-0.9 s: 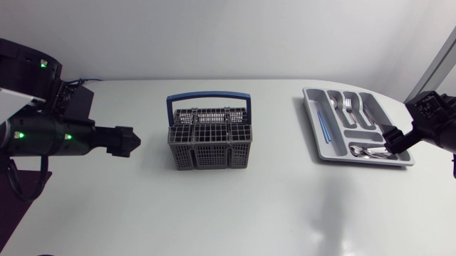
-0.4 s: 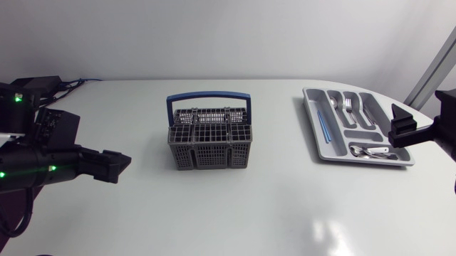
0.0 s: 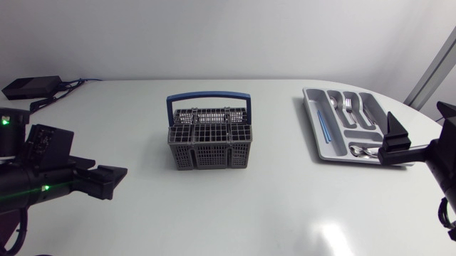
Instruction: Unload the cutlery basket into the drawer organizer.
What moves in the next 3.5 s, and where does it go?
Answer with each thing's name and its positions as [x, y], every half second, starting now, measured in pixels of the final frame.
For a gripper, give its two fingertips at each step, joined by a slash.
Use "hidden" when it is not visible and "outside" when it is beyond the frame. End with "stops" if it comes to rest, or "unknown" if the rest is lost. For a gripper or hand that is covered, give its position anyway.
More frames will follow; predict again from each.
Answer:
robot's left gripper: [96, 166]/[130, 176] [96, 180]/[129, 190] [92, 180]/[126, 189] [73, 165]/[110, 170] [81, 173]/[117, 178] [84, 171]/[121, 179] [73, 164]/[112, 170] [60, 159]/[99, 161]
robot's right gripper: [384, 115]/[437, 105] [374, 138]/[422, 134] [360, 157]/[401, 157] stops

